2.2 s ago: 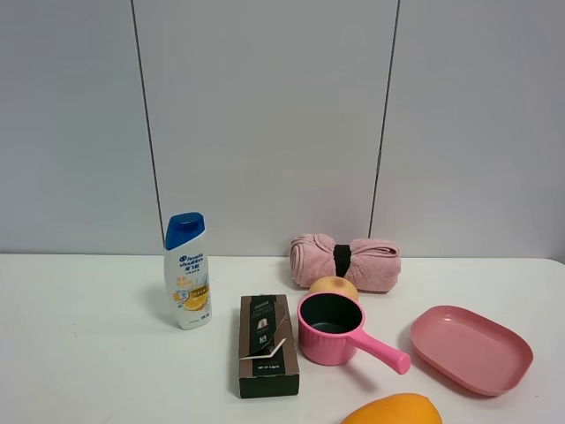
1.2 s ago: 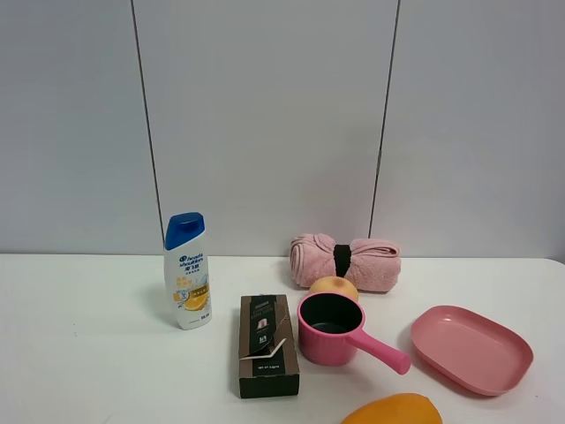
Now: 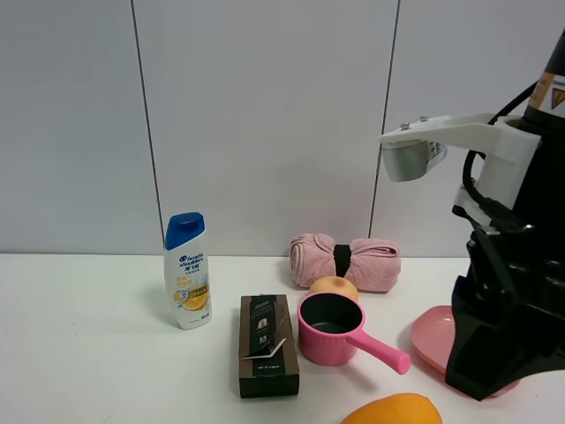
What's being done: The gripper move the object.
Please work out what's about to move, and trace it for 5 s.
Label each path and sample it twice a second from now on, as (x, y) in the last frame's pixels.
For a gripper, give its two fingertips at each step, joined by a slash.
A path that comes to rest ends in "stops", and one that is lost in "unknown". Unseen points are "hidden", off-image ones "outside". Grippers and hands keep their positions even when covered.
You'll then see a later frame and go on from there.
orange papaya: (391, 418) (391, 418) (391, 418) (391, 418) (391, 418) (392, 418) (392, 419) (402, 405) (388, 342) (384, 272) (304, 269)
black robot gripper: (464, 390)/(477, 322) outside outside outside outside outside outside outside (412, 376)/(393, 321) (386, 308)/(398, 263) (305, 308)/(320, 263)

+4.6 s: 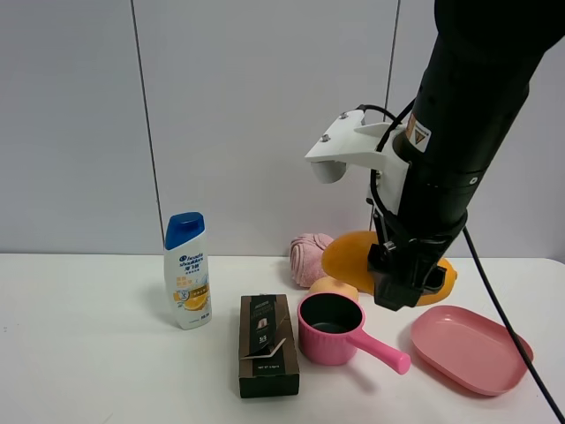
orange papaya: (388, 268) (293, 269) (206, 279) (175, 300) (179, 320) (180, 335) (177, 333) (177, 332) (178, 336) (181, 343) (187, 346)
black robot gripper: (388, 303)/(403, 261) (294, 308)/(309, 264) (221, 326)/(222, 277) (185, 350)/(190, 298) (182, 368)/(191, 316) (184, 385)/(191, 330) (181, 384)/(188, 328) (181, 383)/(188, 327) (180, 388)/(189, 332) (184, 397)/(192, 340) (195, 400)/(203, 344)

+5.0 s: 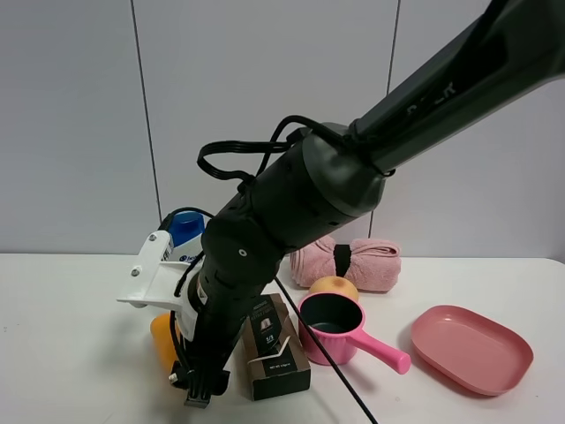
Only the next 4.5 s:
black robot gripper: (195, 400)/(203, 344) (204, 359)/(216, 312) (298, 288)/(297, 252) (454, 237)/(456, 208) (516, 245)/(540, 216) outside outside outside outside outside

